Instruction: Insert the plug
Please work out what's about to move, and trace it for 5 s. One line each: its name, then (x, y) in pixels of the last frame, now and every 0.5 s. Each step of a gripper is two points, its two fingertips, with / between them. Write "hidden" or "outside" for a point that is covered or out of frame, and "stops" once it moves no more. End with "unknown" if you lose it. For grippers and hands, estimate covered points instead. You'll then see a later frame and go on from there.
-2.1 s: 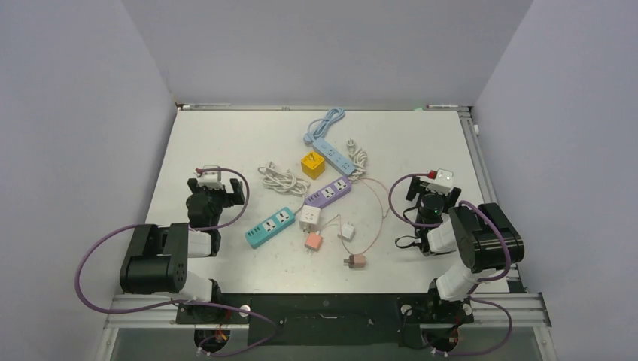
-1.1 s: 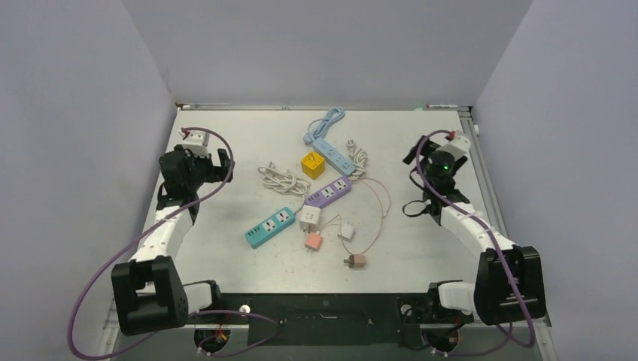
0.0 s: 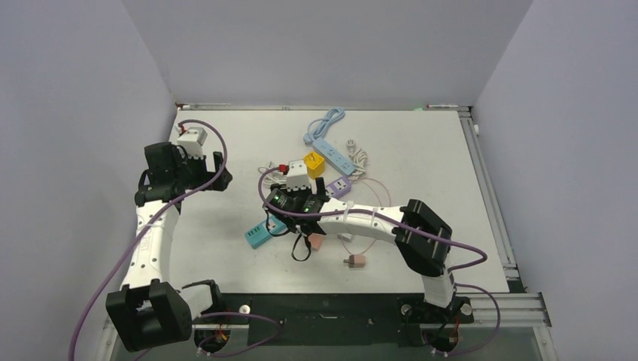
white cube adapter: hidden hidden hidden hidden (301, 189) (288, 185) (274, 178) (274, 176) (273, 176) (278, 199) (281, 219)
robot's left gripper: (203, 173)/(231, 176) (210, 173)/(237, 178) (219, 171)/(246, 179) (228, 169)/(253, 180) (249, 178)/(265, 200) (263, 184)/(281, 208) (266, 174)/(288, 194) (273, 172)/(288, 185) (268, 172)/(280, 184) (279, 194)/(280, 213) (282, 213)/(277, 235)
robot's right gripper: (288, 201)/(318, 197) (298, 214)/(325, 210) (298, 213)/(318, 210) (302, 191)/(322, 188) (296, 181)/(315, 176) (286, 176)/(306, 175) (276, 171)/(295, 173) (275, 169)/(292, 173) (293, 170)/(312, 166) (311, 193)/(310, 172) (293, 218)/(289, 192)

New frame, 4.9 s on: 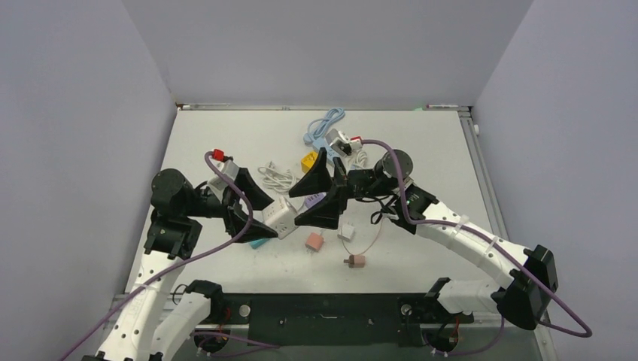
white cube adapter: (280, 217) (281, 218) (281, 217) (306, 194) hidden hidden hidden hidden hidden hidden hidden
robot's left gripper: (282, 210)/(278, 231) (284, 216)/(278, 238) (285, 211)/(279, 232) (268, 191)/(280, 218) (227, 194)/(254, 206) (218, 202)/(244, 212) (212, 216)/(236, 228) stops
robot's right gripper: (296, 219)/(290, 191) (289, 226)/(284, 197) (286, 222)/(284, 207) (309, 196)/(317, 184) (295, 205)/(311, 195) (285, 212)/(300, 201) (279, 212)/(293, 200) stops

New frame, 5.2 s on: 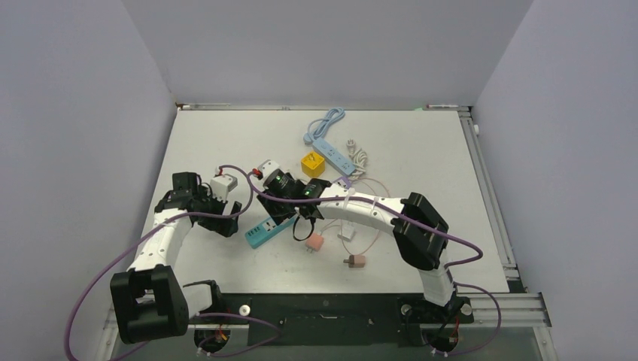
robot's left gripper: (214, 217)/(237, 229) (213, 216)/(237, 228) (213, 215)/(237, 227) (213, 214)/(237, 226) (213, 213)/(238, 223) (210, 206)/(236, 214) (208, 198)/(234, 207) (208, 197)/(234, 204) (208, 195)/(234, 203) (206, 191)/(233, 199) (206, 190)/(233, 198)
robot's right gripper: (277, 214)/(291, 202) (277, 215)/(291, 203) (278, 218)/(292, 206) (278, 219)/(292, 208) (276, 219)/(291, 207) (275, 218)/(290, 207) (275, 218)/(290, 208) (275, 219)/(290, 209) (272, 220)/(289, 208) (284, 242)/(305, 224) (284, 202)/(287, 200)

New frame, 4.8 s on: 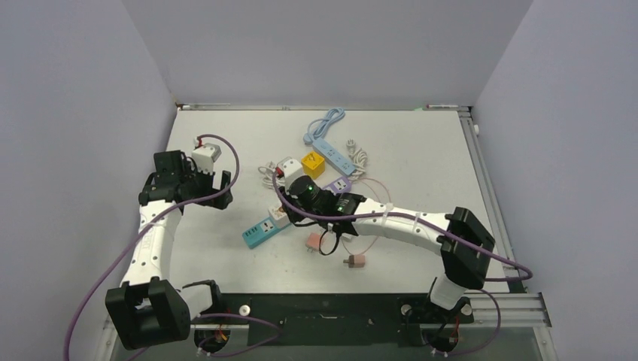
teal power strip: (267, 228) (267, 228) (267, 228) (267, 228) (267, 228) (267, 228) (267, 228) (267, 228) (267, 228) (265, 228) (240, 227)
robot's left gripper: (205, 190)/(232, 198) (225, 190)/(250, 201) (247, 192)/(270, 204) (250, 193)/(272, 207) (253, 190)/(274, 206) (254, 190)/(274, 207) (261, 191)/(276, 206) (250, 189)/(270, 208) (209, 169)/(237, 182) (200, 171)/(229, 181) (194, 171)/(224, 180)
robot's right gripper: (283, 208)/(289, 204) (284, 208)/(287, 206) (288, 212)/(290, 211) (292, 214)/(294, 213) (286, 203)/(288, 203) (283, 208)/(285, 207) (283, 209)/(285, 208) (276, 210)/(288, 204) (272, 222)/(298, 207) (276, 227)/(292, 215) (251, 224)/(265, 212)

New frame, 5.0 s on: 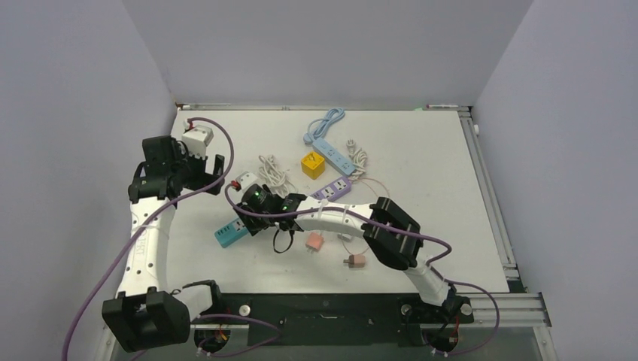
purple power strip: (328, 193) (328, 193) (328, 193) (328, 193) (328, 193) (328, 193) (326, 193) (321, 195) (316, 196) stops
robot's left gripper: (194, 171)/(224, 180) (192, 173)/(221, 180) (229, 173)/(254, 187) (257, 175)/(278, 194) (302, 182)/(317, 202) (311, 183)/(324, 204) (311, 190)/(318, 204) (301, 198)/(306, 209) (298, 199)/(303, 211) stops
robot's right gripper: (250, 224)/(265, 212) (266, 212)/(290, 196) (339, 178)/(364, 175) (336, 177)/(358, 176) (354, 178)/(372, 180) (359, 186)/(374, 187) (365, 193)/(368, 193) (390, 188)/(393, 188) (356, 192)/(380, 191) (358, 199)/(362, 199) (378, 174)/(380, 174)

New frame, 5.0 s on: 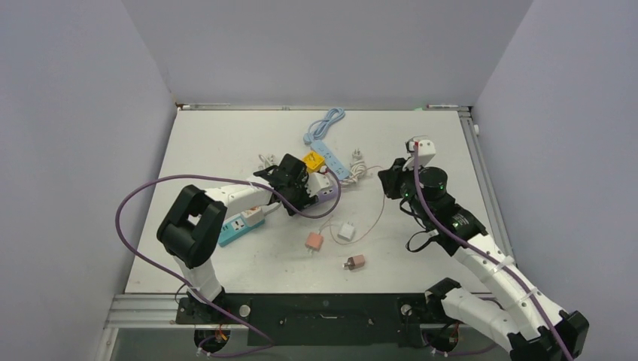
thin pink cable: (366, 205) (377, 198) (391, 194) (396, 199) (397, 206) (394, 210) (391, 212) (383, 213) (376, 213) stops
robot's left gripper: (296, 197)/(301, 209) (295, 197)/(300, 208) (294, 196)/(299, 208) (293, 196)/(298, 208) (293, 196)/(297, 207) (292, 196)/(297, 208) (292, 197)/(296, 209) (289, 191)/(299, 216) (263, 147)/(282, 165) (245, 155)/(267, 168) (244, 158)/(266, 170)
robot's right gripper: (380, 173)/(383, 172) (412, 162)/(416, 162) (445, 164)/(448, 165) (428, 180)/(431, 181) (465, 175)/(468, 177) (451, 175)/(454, 177) (438, 165)/(441, 166) (420, 155)/(444, 162) (335, 148)/(366, 146) (308, 173)/(333, 165) (304, 172)/(328, 163)

